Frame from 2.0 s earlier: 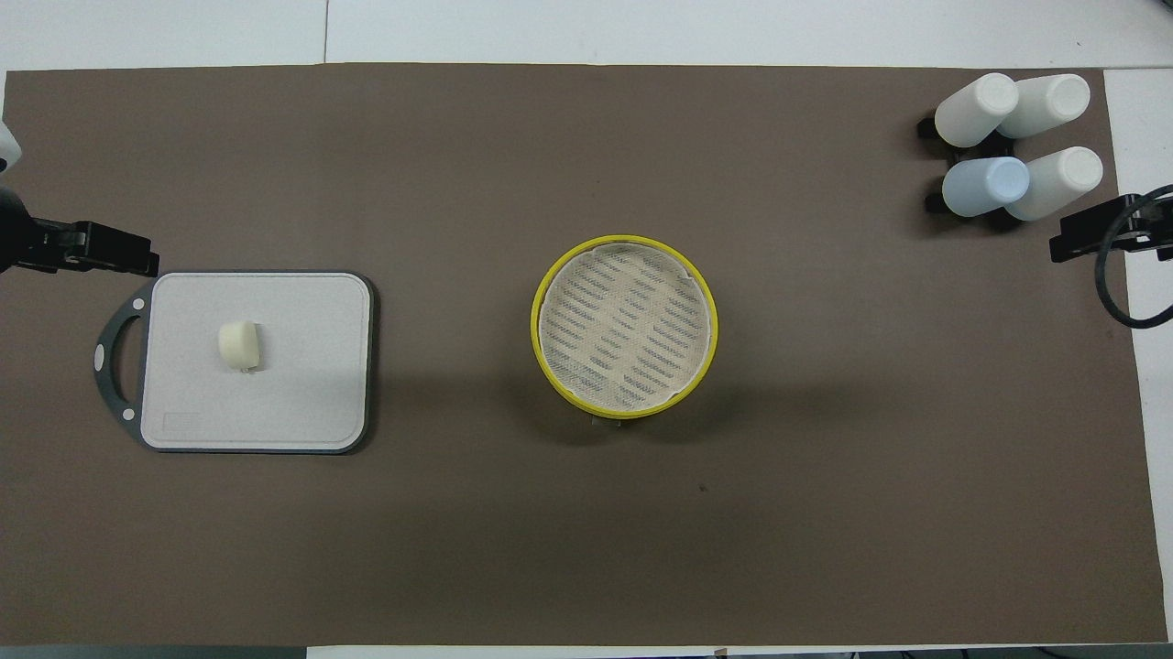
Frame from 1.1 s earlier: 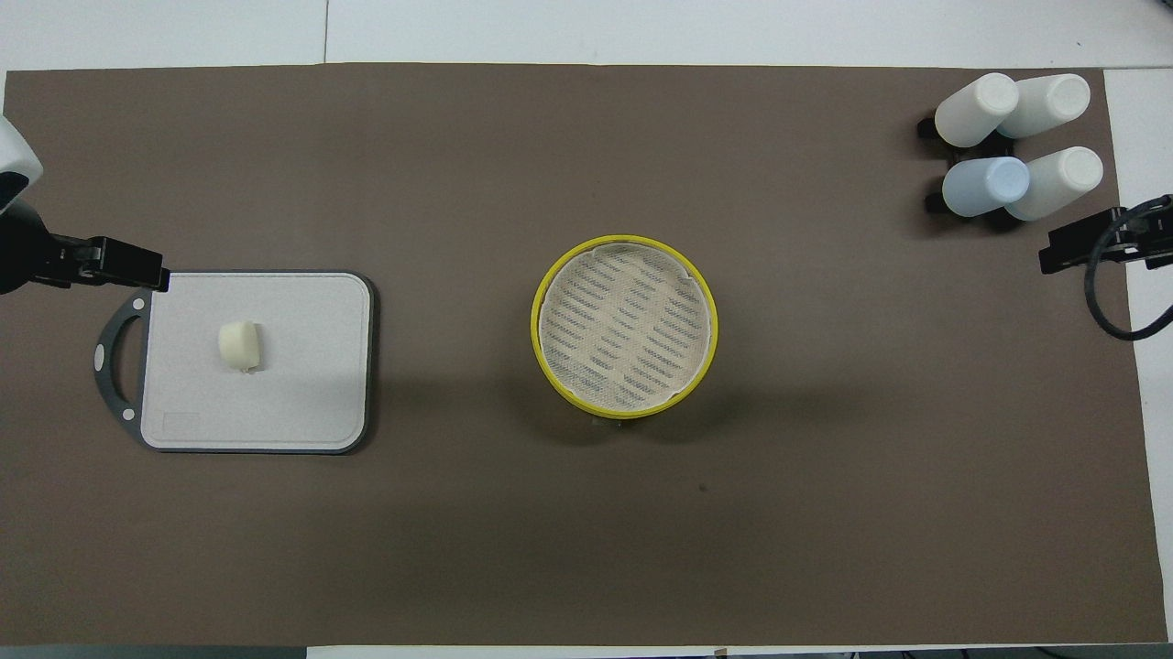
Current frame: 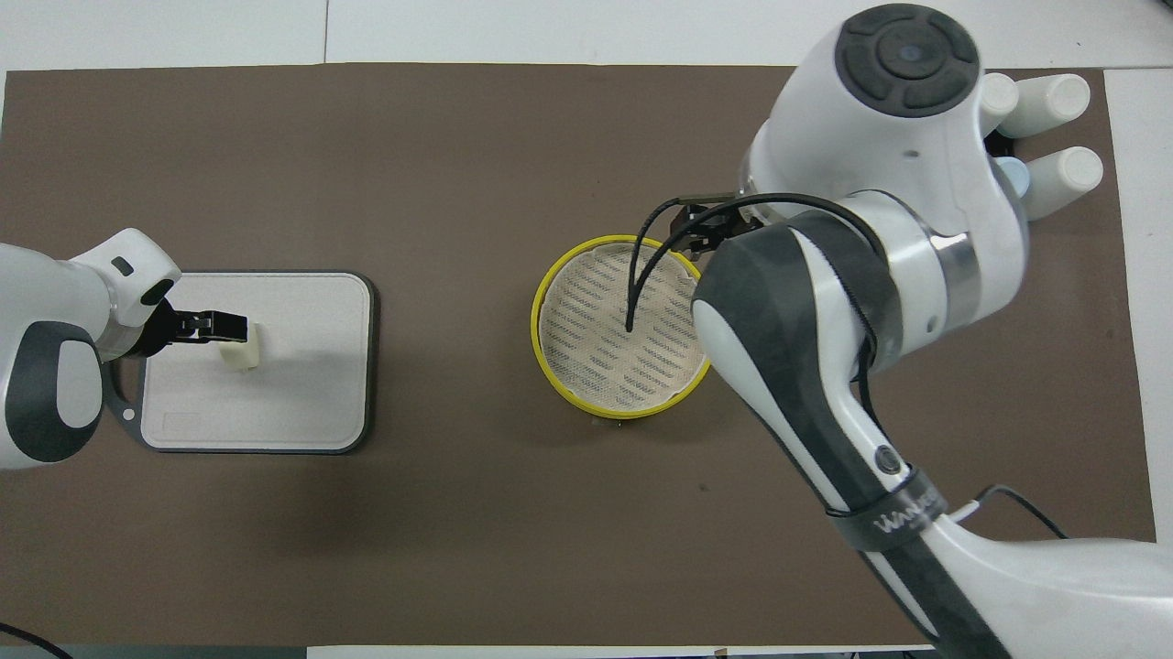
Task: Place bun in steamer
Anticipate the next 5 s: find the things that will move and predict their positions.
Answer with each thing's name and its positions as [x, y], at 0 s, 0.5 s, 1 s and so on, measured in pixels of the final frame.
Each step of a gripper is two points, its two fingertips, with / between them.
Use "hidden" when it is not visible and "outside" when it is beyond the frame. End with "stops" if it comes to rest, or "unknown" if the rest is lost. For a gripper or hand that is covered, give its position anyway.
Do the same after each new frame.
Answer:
small white bun: [238, 344] [238, 344] [238, 344] [238, 344] [237, 344] [222, 329] [246, 321] [271, 315] [306, 306] [414, 284] [536, 287]
yellow-rimmed woven steamer lid: [625, 326] [625, 326] [625, 326] [625, 326] [625, 326] [625, 326] [622, 326] [620, 329] [691, 281] [835, 218] [869, 228]
robot's left gripper: [238, 331]/[169, 334] [255, 330]/[189, 334] [260, 331]/[200, 335] [255, 335]/[213, 338] [243, 336]/[228, 337] [228, 317]/[212, 319] [252, 307]/[235, 310] [275, 304]/[257, 308] [311, 290]/[292, 296] [416, 266]/[398, 275] [537, 267]/[520, 277]
robot's right gripper: [776, 249]/[692, 251] [638, 255]/[560, 250] [579, 293]/[501, 288] [557, 301]/[482, 296] [558, 307]/[487, 301] [560, 316]/[495, 310] [536, 325]/[513, 323] [524, 327]/[517, 326] [584, 267]/[576, 266] [719, 215]/[711, 215] [767, 221]/[759, 221]

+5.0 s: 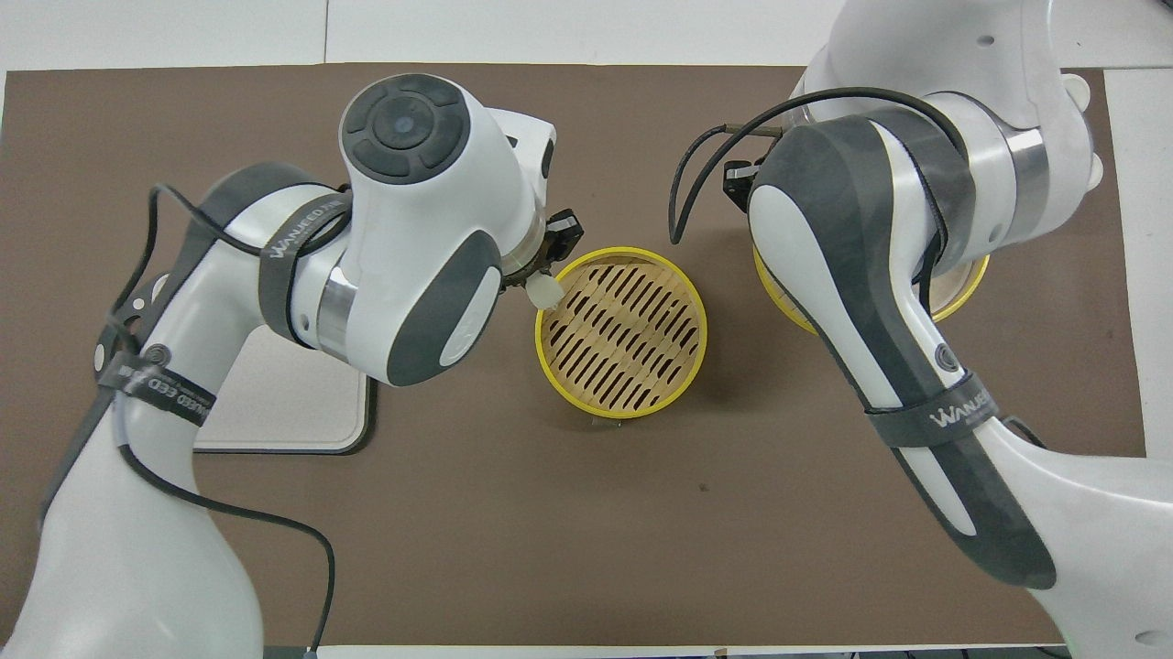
small white bun: [543, 287] hidden hidden hidden hidden [623, 329] hidden hidden hidden hidden hidden
yellow-rimmed woven steamer lid: [871, 229] [881, 240] [892, 236] [903, 233] [906, 227] [886, 217] [778, 250] [649, 305] [624, 308] stops
robot's left gripper: [543, 268]/[526, 277] [613, 309]/[597, 316] [613, 302]/[598, 308] [631, 318]/[606, 328] [639, 309]/[579, 333] [550, 239]/[481, 280] [425, 212]/[350, 256] [254, 202]/[168, 238] [198, 230]/[103, 256] [171, 284]/[73, 305] [170, 301]/[74, 320]
robot's right gripper: [767, 222]/[760, 221] [778, 223]/[771, 222] [791, 220]/[784, 219] [802, 219]/[794, 218] [805, 218]/[798, 218] [795, 210]/[788, 209] [650, 253]/[643, 252] [546, 286]/[539, 284] [534, 285]/[528, 283] [543, 290]/[537, 288] [541, 295]/[534, 294]

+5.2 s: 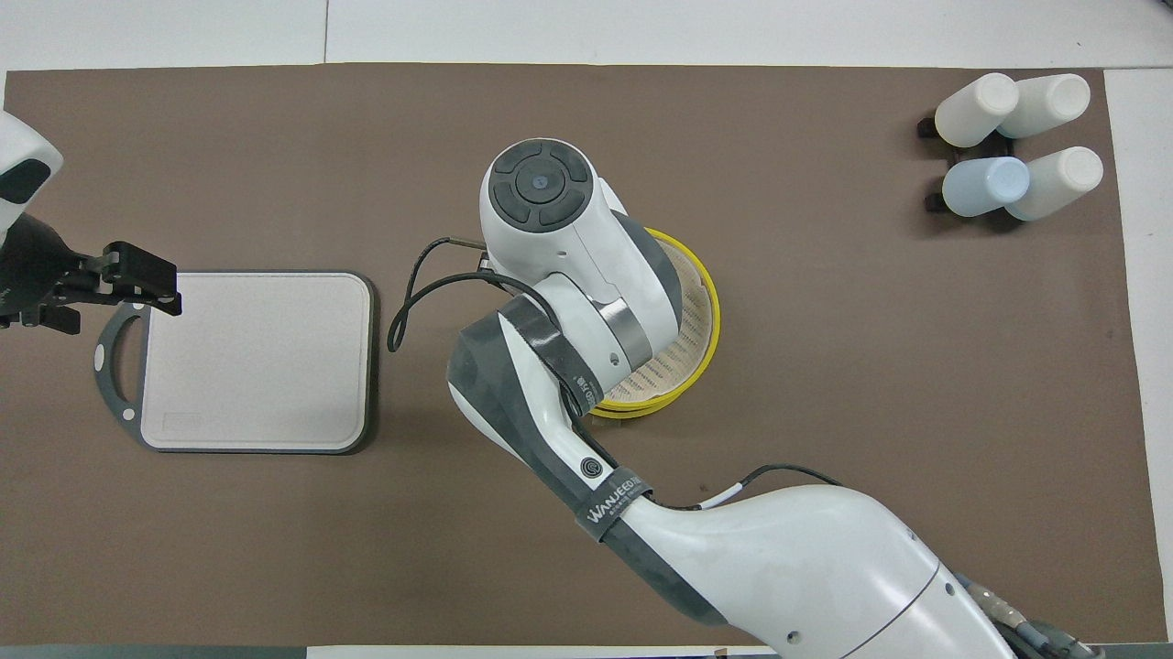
robot's right gripper: [540, 296]/[534, 295] [536, 301]/[530, 299] [536, 305]/[530, 303] [538, 305]/[532, 303] [561, 307]/[513, 295] [691, 237]/[608, 230] [943, 175]/[854, 183] [1062, 247]/[970, 249] [1137, 283]/[1040, 278] [1150, 288]/[1054, 281] outside/[1093, 258]

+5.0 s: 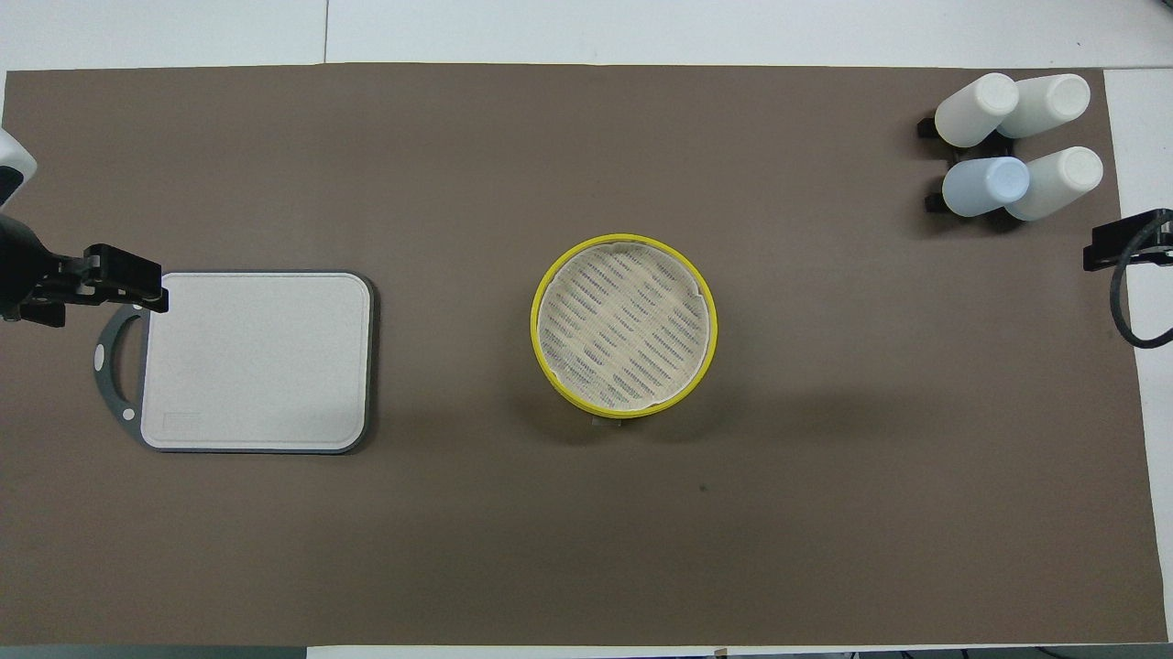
robot's right gripper: outside/[1092, 258] outside/[1093, 257] outside/[1091, 257] outside/[1103, 274] outside/[1101, 276] outside/[1101, 276] outside/[1101, 276] outside/[1101, 276] outside/[1101, 276] outside/[1093, 286] outside/[1082, 285]

